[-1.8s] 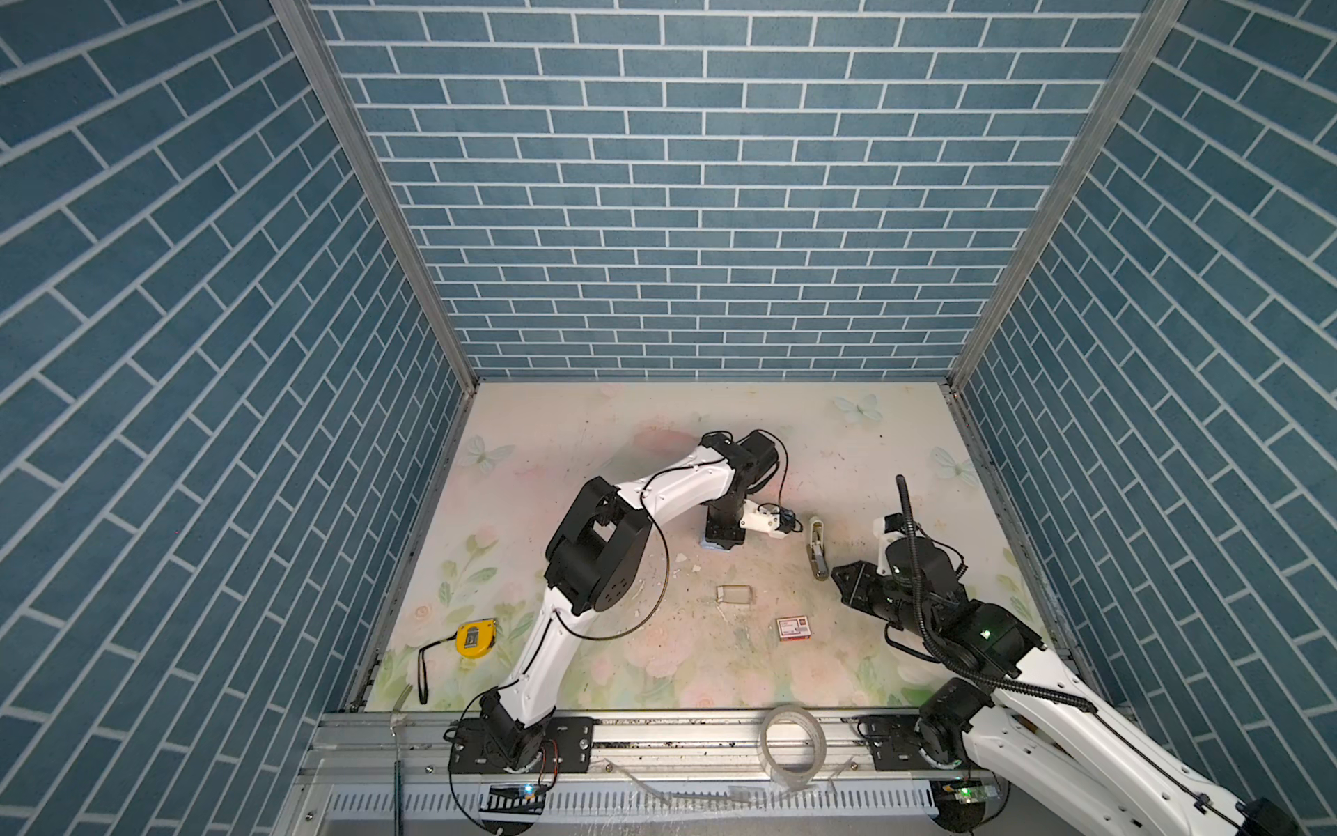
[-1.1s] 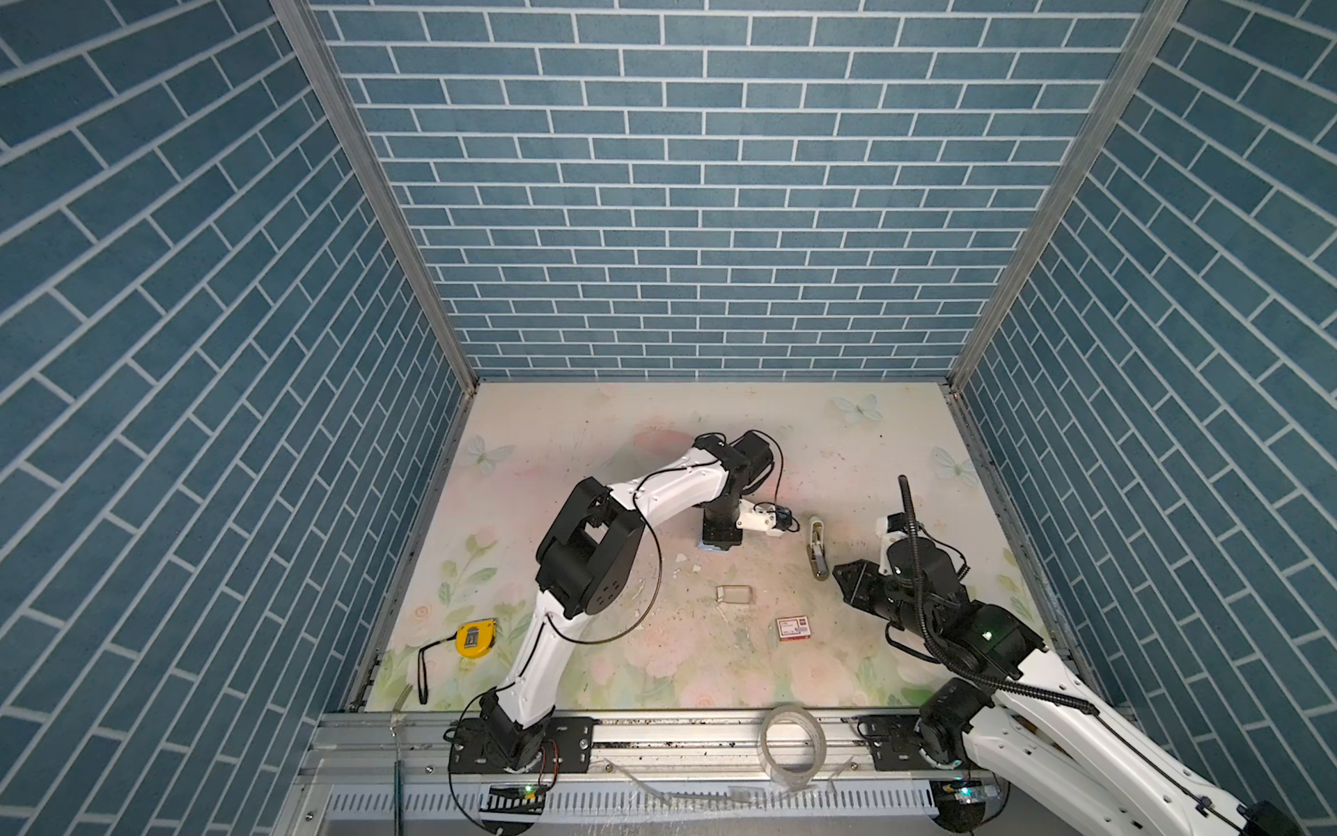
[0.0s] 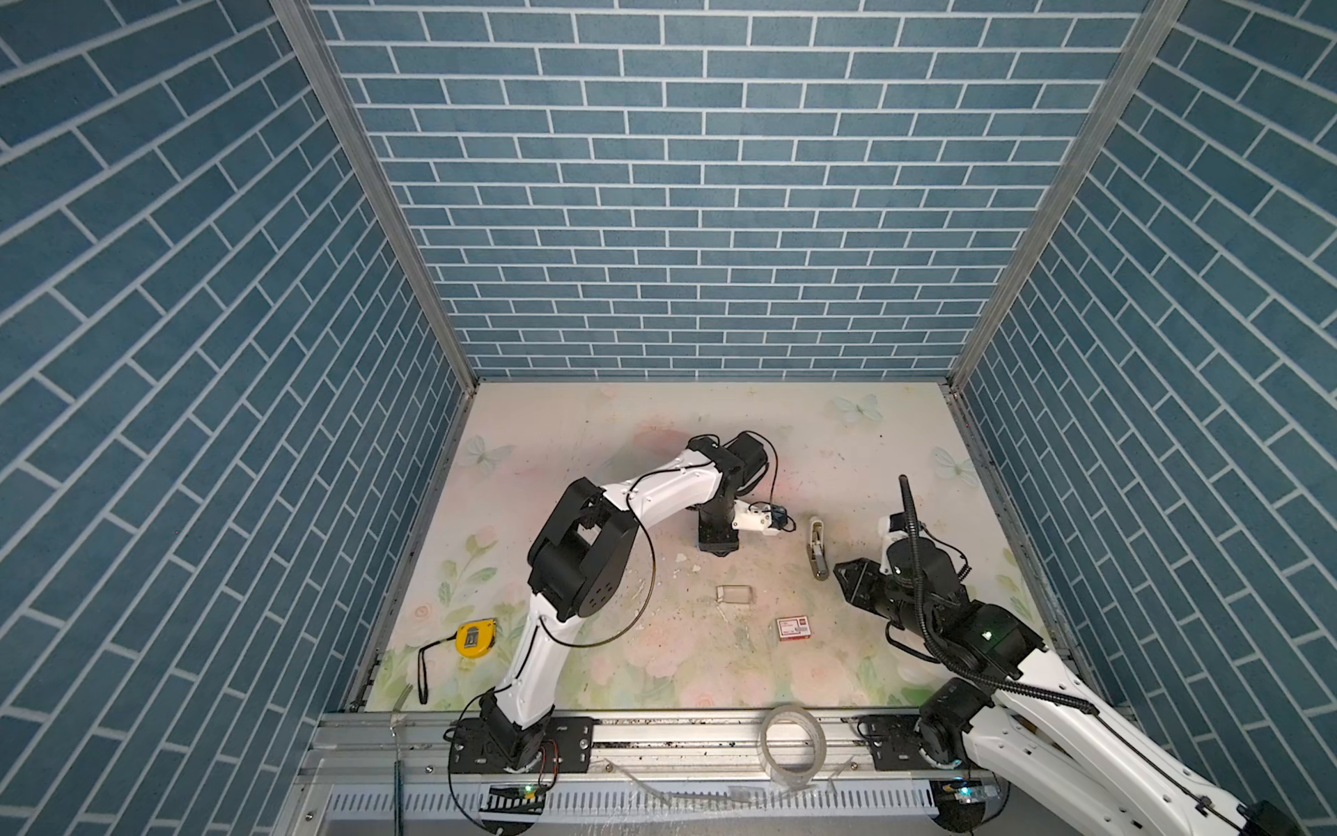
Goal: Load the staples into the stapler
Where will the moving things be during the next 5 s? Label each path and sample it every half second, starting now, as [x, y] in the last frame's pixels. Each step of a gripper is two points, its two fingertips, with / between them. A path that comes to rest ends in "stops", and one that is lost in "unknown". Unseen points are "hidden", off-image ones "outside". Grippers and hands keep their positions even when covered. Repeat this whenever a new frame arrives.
robot's left gripper: [720, 530]/[720, 554] [716, 500]/[719, 535] [736, 485]/[743, 519] [731, 488]/[740, 521] [731, 495]/[740, 528] [737, 493]/[745, 526] [738, 494]/[746, 527] [737, 493]/[745, 526] [739, 500]/[747, 531] [756, 513]/[761, 544] [764, 520]/[767, 547]
robot's right gripper: [836, 568]/[844, 572] [824, 579]/[838, 584] [807, 576]/[816, 579] [811, 559]/[820, 562] [822, 548]/[835, 554] [830, 550]/[845, 559] [828, 553]/[840, 561] [825, 545]/[835, 550] [817, 544]/[826, 548] [802, 541]/[811, 545] [815, 525]/[825, 529]

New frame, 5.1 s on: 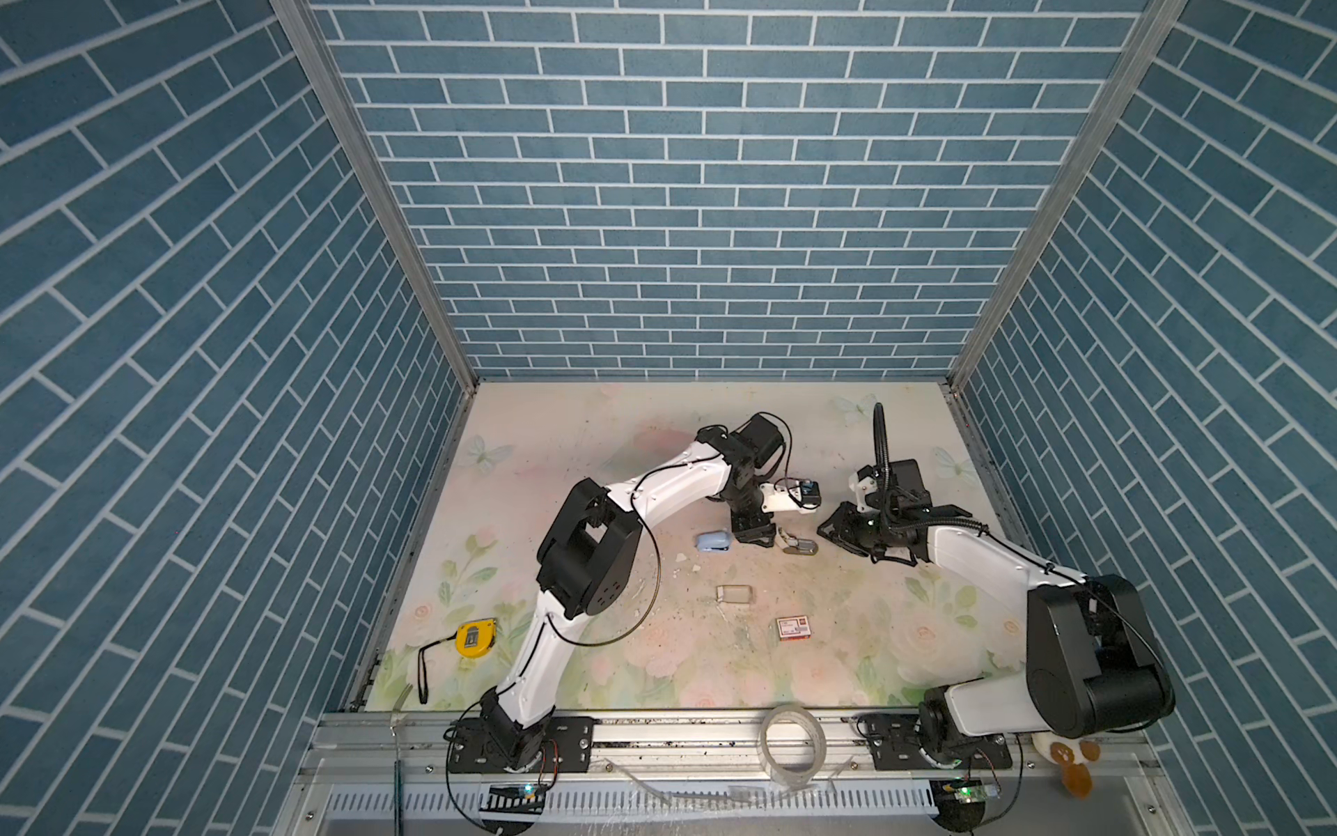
robot's left gripper: [767, 520]/[770, 546] [772, 525]/[773, 543] [771, 527]/[772, 542] [774, 528]/[774, 538] [780, 527]/[781, 537] [796, 527]/[796, 537] [803, 530]/[804, 539] [804, 534]/[804, 544] stops

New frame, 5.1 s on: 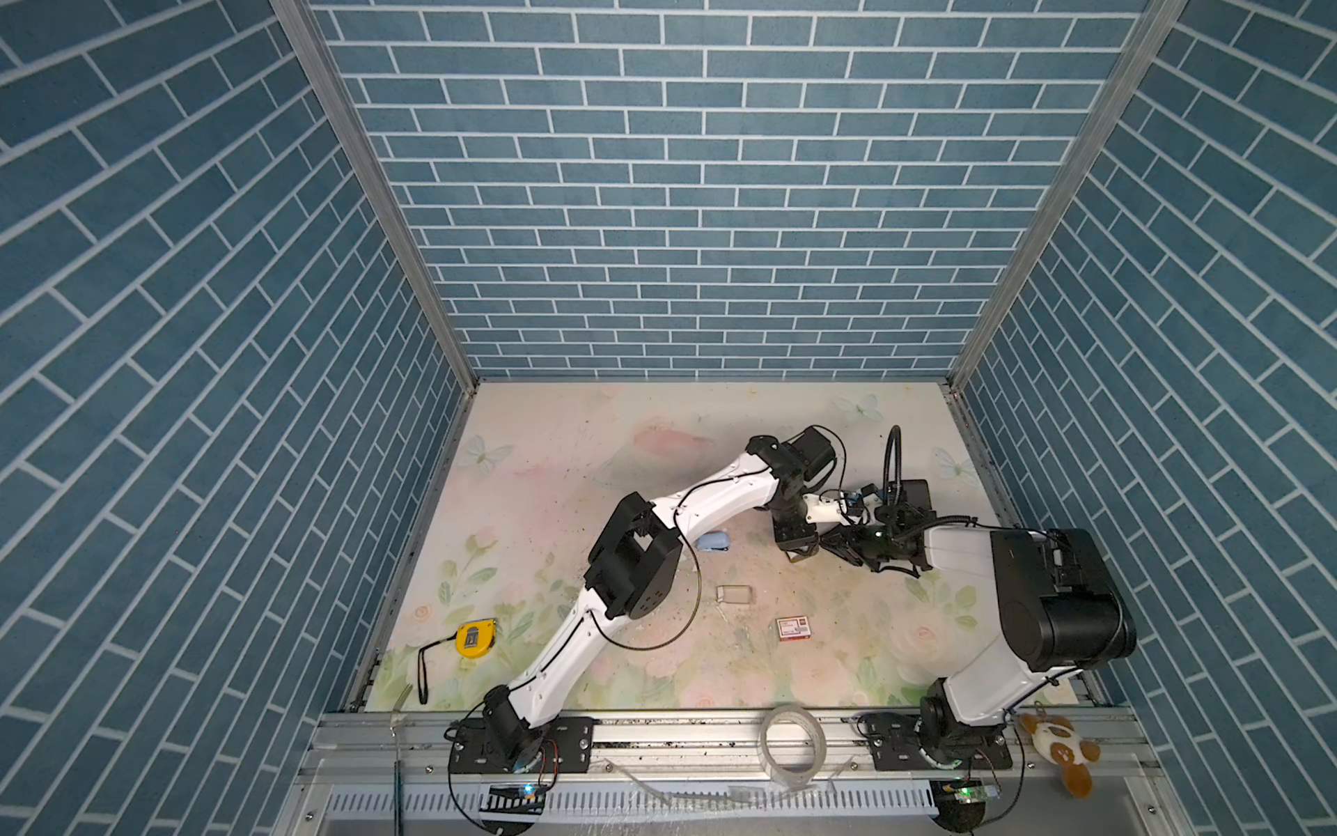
robot's right gripper: [818, 540]/[821, 543] [816, 546]/[818, 548] [815, 555]/[818, 558] [820, 541]/[824, 544] [813, 540]/[815, 542] [812, 548]/[814, 550] [835, 536]/[838, 538] [873, 549]/[877, 552] [883, 556]/[887, 560] stops

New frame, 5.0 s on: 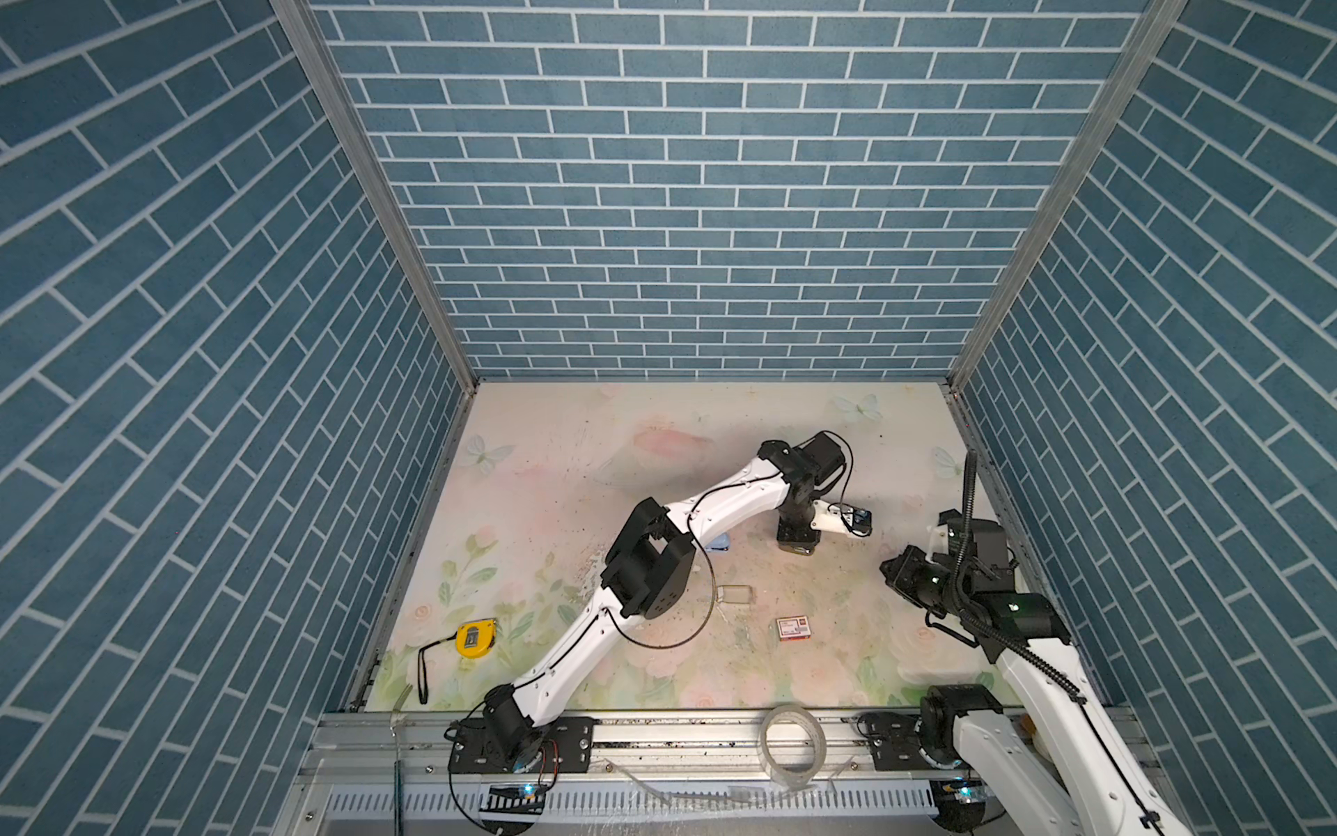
small beige stapler: [796, 545] [798, 545] [798, 545] [798, 545] [798, 545] [798, 545] [798, 545] [798, 545] [790, 554] [775, 568] [771, 571]
robot's left gripper: [809, 537]/[808, 547] [808, 539]/[807, 550] [808, 540]/[806, 551] [807, 542]/[805, 552] [807, 544]/[805, 554] [806, 547]/[804, 557] [806, 548]/[804, 558] [807, 546]/[805, 556] [801, 552]/[799, 563] [785, 564]/[784, 574] [784, 563]/[784, 574]

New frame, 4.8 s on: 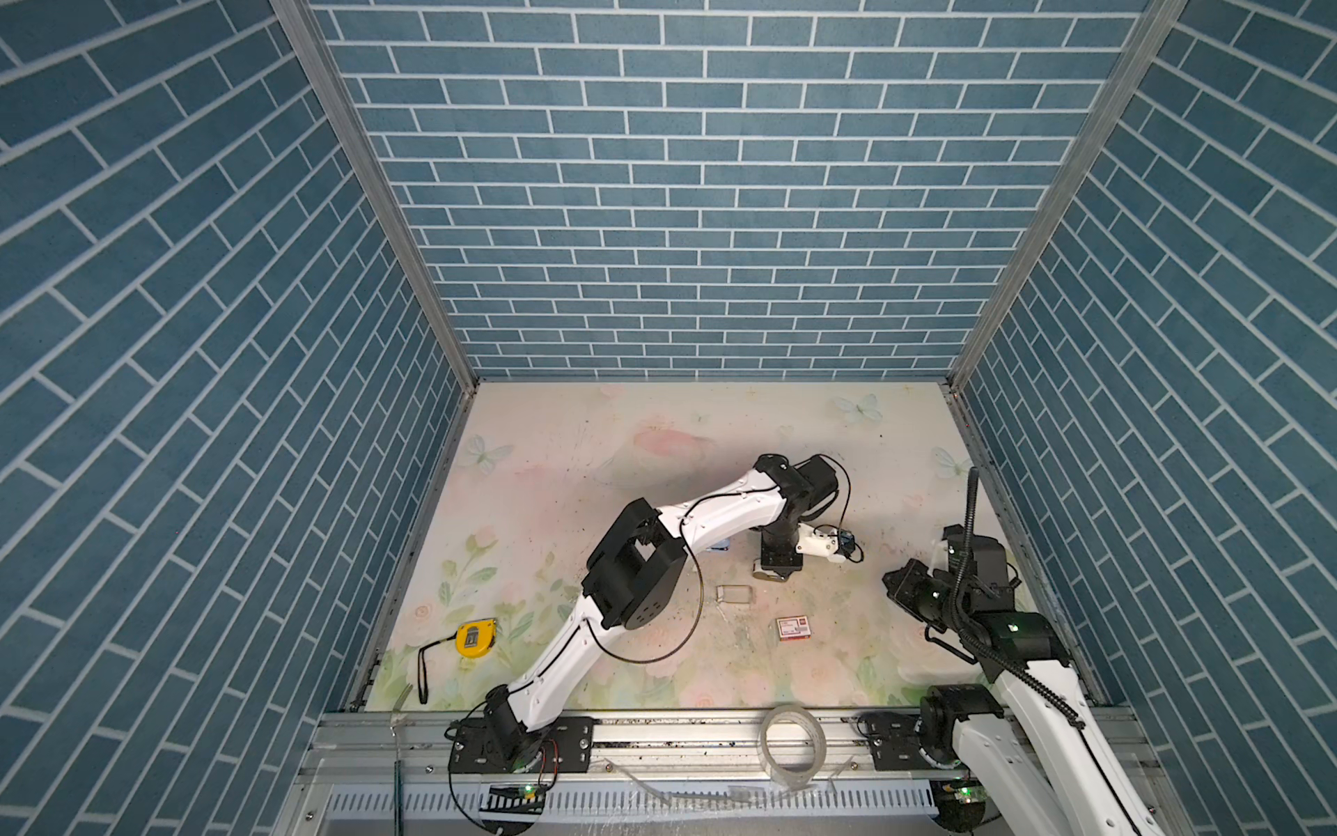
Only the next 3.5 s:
robot's left gripper: [784, 563]/[784, 574] [784, 561]/[784, 575] [784, 555]/[784, 579] [785, 538]/[787, 575] [708, 465]/[730, 511] [584, 479]/[627, 500] [540, 490]/[587, 498] [539, 494]/[586, 501]
robot's right gripper: [885, 578]/[889, 581] [886, 581]/[891, 584] [887, 582]/[893, 587] [886, 568]/[907, 584] [896, 509]/[945, 532] [900, 505]/[954, 518] [902, 500]/[954, 511] [897, 492]/[947, 502]

